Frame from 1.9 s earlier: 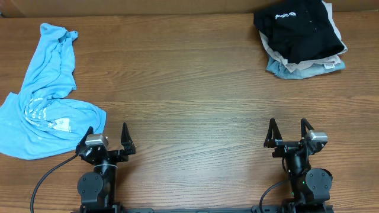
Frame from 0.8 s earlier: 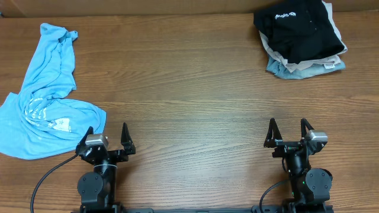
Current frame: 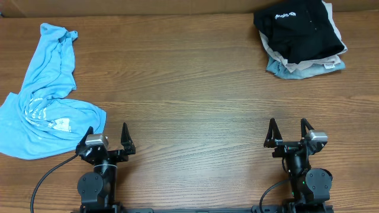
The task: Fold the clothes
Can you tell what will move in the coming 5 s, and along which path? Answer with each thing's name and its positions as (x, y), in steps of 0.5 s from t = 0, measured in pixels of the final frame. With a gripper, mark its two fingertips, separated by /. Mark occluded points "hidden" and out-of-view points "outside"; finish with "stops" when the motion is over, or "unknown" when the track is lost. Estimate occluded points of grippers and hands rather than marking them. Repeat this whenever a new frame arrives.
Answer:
light blue t-shirt: (47, 105) (47, 105) (47, 105) (47, 105) (47, 105) (47, 105) (47, 105) (47, 105) (47, 105) (48, 104) (61, 100)
robot's left gripper: (92, 128)/(123, 124) (92, 128)/(123, 123) (95, 125)/(126, 123) (86, 127)/(124, 131) (79, 110)/(118, 111) (93, 91)/(126, 91) (96, 103)/(124, 100) (91, 114)/(118, 111) (98, 117)/(115, 115) (108, 112)/(108, 112) (122, 102)/(122, 102)
robot's right gripper: (272, 119)/(301, 119) (272, 119)/(302, 119) (270, 119)/(301, 112) (268, 139)/(300, 115) (277, 118)/(313, 95) (250, 71)/(276, 64) (237, 82)/(257, 84) (234, 85)/(252, 86) stops

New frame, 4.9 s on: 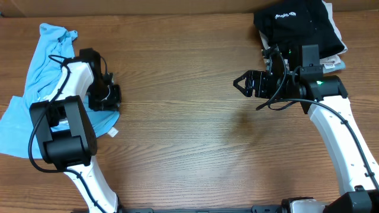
light blue t-shirt: (52, 103) (99, 88) (132, 82) (142, 82) (142, 82) (142, 82) (145, 82) (159, 81) (179, 81) (186, 84) (192, 87)
robot's left gripper: (118, 108)/(118, 107) (163, 75)/(163, 75) (199, 52)/(221, 60) (97, 32)/(126, 27) (70, 46)/(100, 36) (68, 48)/(98, 39) (66, 49)/(97, 40) (63, 53)/(95, 44) (63, 61)/(95, 52) (81, 69)/(109, 63) (98, 79)/(121, 77)
robot's right gripper: (234, 84)/(251, 85) (237, 80)/(254, 83) (261, 77)/(279, 83) (190, 99)/(209, 95) (153, 131)/(171, 128) (150, 129)/(163, 129) (160, 127)/(160, 127) (224, 106)/(224, 106) (260, 100)/(263, 101) (254, 99)/(269, 105) (253, 100)/(270, 106)

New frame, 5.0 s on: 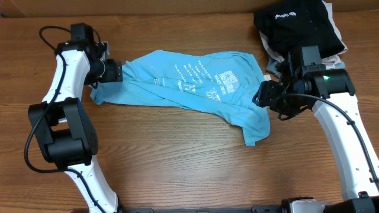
light blue t-shirt: (192, 87) (192, 87) (192, 87) (192, 87) (192, 87) (189, 89) (187, 92) (176, 99) stops
robot's left gripper: (98, 79)/(121, 77) (101, 82)/(113, 81) (93, 81)/(110, 78) (98, 87)/(110, 85) (100, 94)/(100, 94) (99, 107)/(99, 107) (114, 131)/(114, 131) (108, 131)/(134, 123) (72, 109)/(98, 94) (67, 105)/(89, 92) (75, 102)/(93, 92)
robot's right gripper: (253, 100)/(270, 106) (253, 98)/(270, 104) (253, 96)/(270, 101) (253, 96)/(270, 101) (253, 100)/(270, 106) (259, 111)/(277, 117) (261, 114)/(279, 120) (260, 111)/(280, 117) (255, 104)/(275, 109) (250, 103)/(269, 108) (249, 100)/(268, 104)

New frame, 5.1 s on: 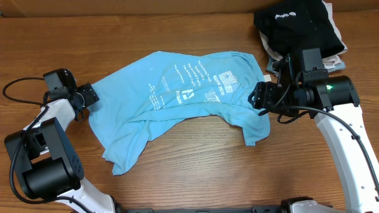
light blue t-shirt: (176, 99) (176, 99) (176, 99) (175, 99) (175, 99) (175, 99) (175, 99) (175, 99) (175, 99) (174, 98) (165, 94)
robot's left gripper: (76, 100)/(92, 92) (80, 100)/(92, 93) (77, 98)/(90, 91) (70, 91)/(88, 82) (75, 93)/(92, 84) (79, 94)/(93, 86) (81, 96)/(93, 89) (77, 97)/(90, 90) (84, 94)/(90, 91) (86, 94)/(87, 94) (82, 49)/(82, 49)
robot's right gripper: (249, 100)/(268, 104) (249, 98)/(268, 103) (248, 98)/(268, 103) (248, 96)/(268, 101) (248, 96)/(268, 101) (248, 97)/(268, 101) (248, 97)/(268, 101) (248, 97)/(268, 101) (248, 96)/(268, 100) (247, 78)/(265, 81) (228, 67)/(246, 68)

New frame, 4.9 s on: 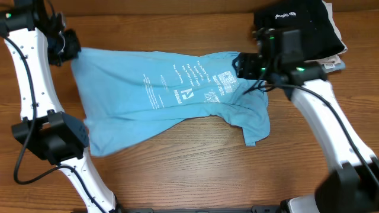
light blue t-shirt: (165, 95) (168, 94) (171, 96) (174, 112) (176, 114) (176, 114) (176, 114) (176, 112) (174, 111) (170, 117) (171, 119)
robot's left gripper: (78, 54)/(78, 54) (95, 51)/(95, 51) (95, 52)/(95, 52) (90, 56)/(90, 56) (89, 56)/(89, 56) (89, 56)/(89, 56) (89, 56)/(89, 56) (88, 53)/(88, 53) (87, 53)/(88, 53) (87, 52)/(87, 52) (90, 56)/(90, 56)
robot's right gripper: (232, 64)/(250, 65) (228, 89)/(245, 90) (235, 114)/(254, 118) (230, 151)/(249, 153) (238, 91)/(259, 96) (243, 88)/(262, 91) (243, 93)/(260, 94) (252, 94)/(252, 94) (247, 91)/(248, 91) (202, 159)/(212, 155) (202, 106)/(218, 102)

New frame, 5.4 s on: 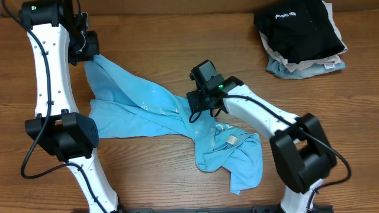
light blue t-shirt: (171, 120) (171, 118) (171, 117) (171, 116) (170, 110) (170, 110) (169, 115) stops
robot's left gripper: (92, 58)/(92, 58) (92, 58)/(92, 58) (92, 58)/(92, 58) (91, 57)/(91, 57) (83, 59)/(83, 59) (69, 63)/(69, 63) stops
robot's right gripper: (191, 103)/(206, 99) (198, 98)/(209, 95) (210, 98)/(219, 97) (221, 93)/(221, 93) (236, 79)/(238, 79) (232, 70)/(232, 70) (232, 77)/(234, 77) (212, 74)/(226, 74) (208, 82)/(222, 81) (208, 79)/(222, 78) (214, 76)/(226, 76)

